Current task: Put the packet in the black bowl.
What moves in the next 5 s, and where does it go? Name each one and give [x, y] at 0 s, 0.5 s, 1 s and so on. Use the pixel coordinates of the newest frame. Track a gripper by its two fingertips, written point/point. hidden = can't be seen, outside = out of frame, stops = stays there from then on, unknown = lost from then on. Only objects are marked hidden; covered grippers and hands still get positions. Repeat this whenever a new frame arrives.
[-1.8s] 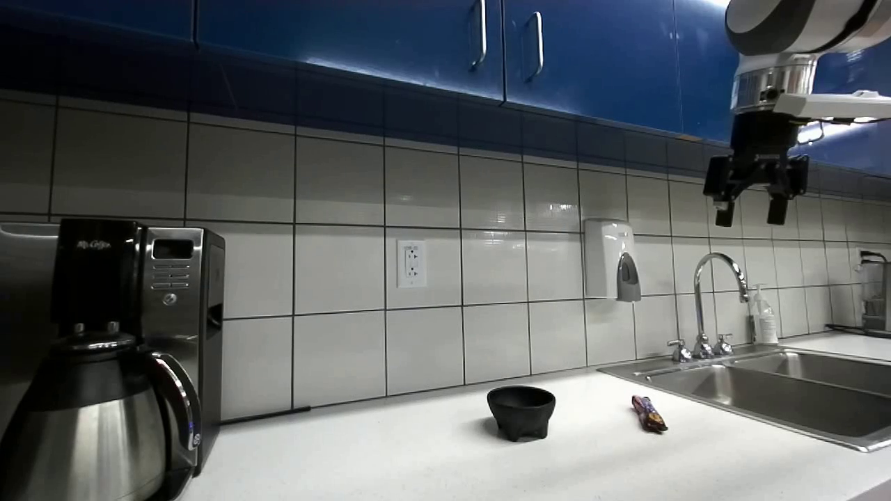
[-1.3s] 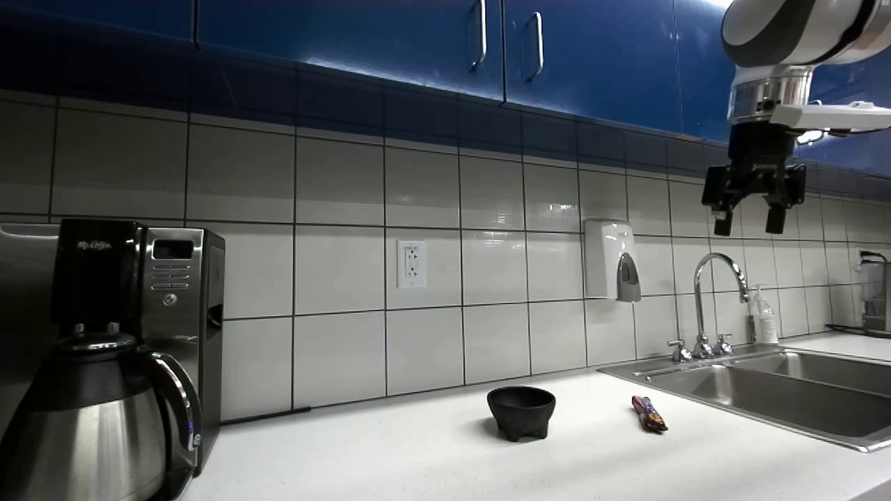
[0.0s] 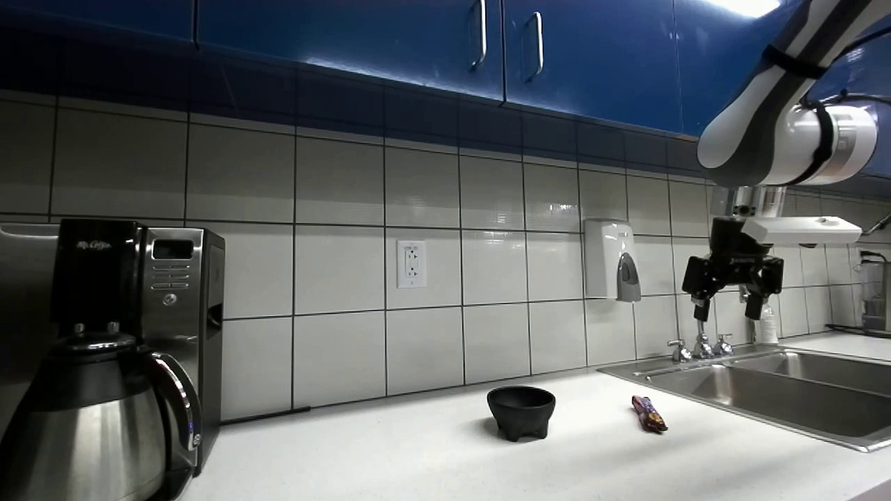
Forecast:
gripper: [749, 317]/[703, 320] [731, 341]/[686, 343] [715, 356]/[671, 359] [702, 370]/[658, 373] [696, 382]/[651, 384] [689, 393]/[643, 395] [685, 402]/[639, 404] [682, 406]/[636, 409] [669, 414]/[641, 416] [657, 414]/[647, 415] [655, 411]/[646, 412]

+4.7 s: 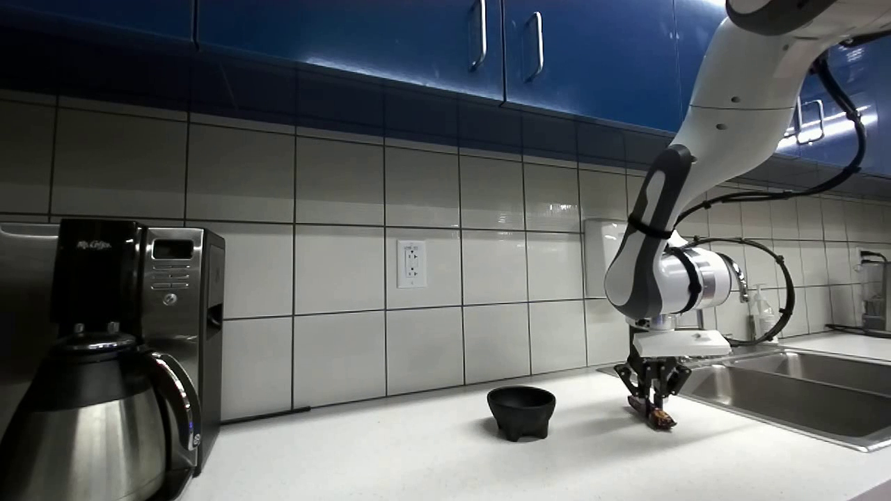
colorful snack packet: [651, 412] [649, 404] [649, 388] [648, 376] [638, 372] [622, 376] [610, 379] [598, 376] [583, 375] [567, 376] [555, 376]
gripper: [657, 414]/[647, 414] [654, 406]/[645, 407] [654, 391]/[646, 391] [655, 378]/[647, 379] [642, 372]/[635, 373] [626, 379]/[620, 381] [612, 381]/[607, 383] [602, 377]/[598, 379] [586, 376]/[582, 379] [568, 377]/[564, 380] [558, 376]/[554, 380]

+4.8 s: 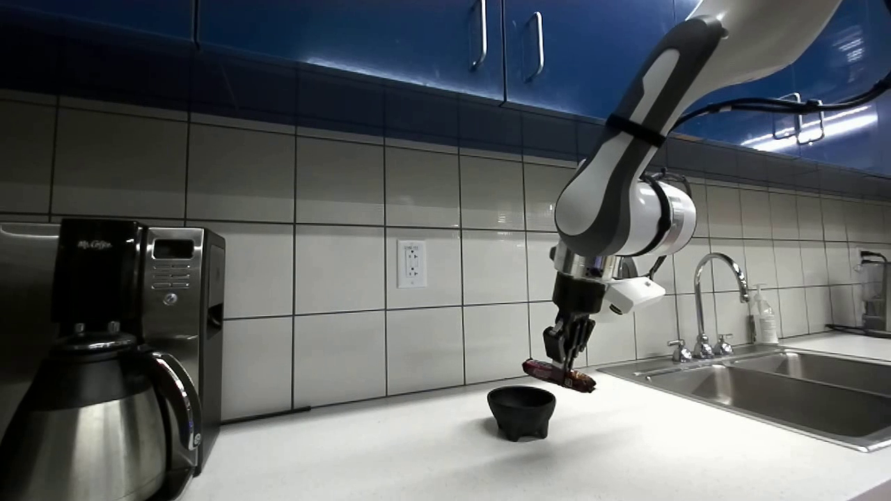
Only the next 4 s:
colorful snack packet: [558, 376] [549, 377] [542, 381] [536, 388] [533, 399] stops
gripper: [561, 376]/[557, 379] [552, 378]/[548, 382] [544, 382]/[540, 386] [540, 387]/[535, 391] [542, 377]/[524, 391] [547, 372]/[521, 391] [564, 372]/[539, 391] [597, 369]/[572, 390] [627, 364]/[604, 386]

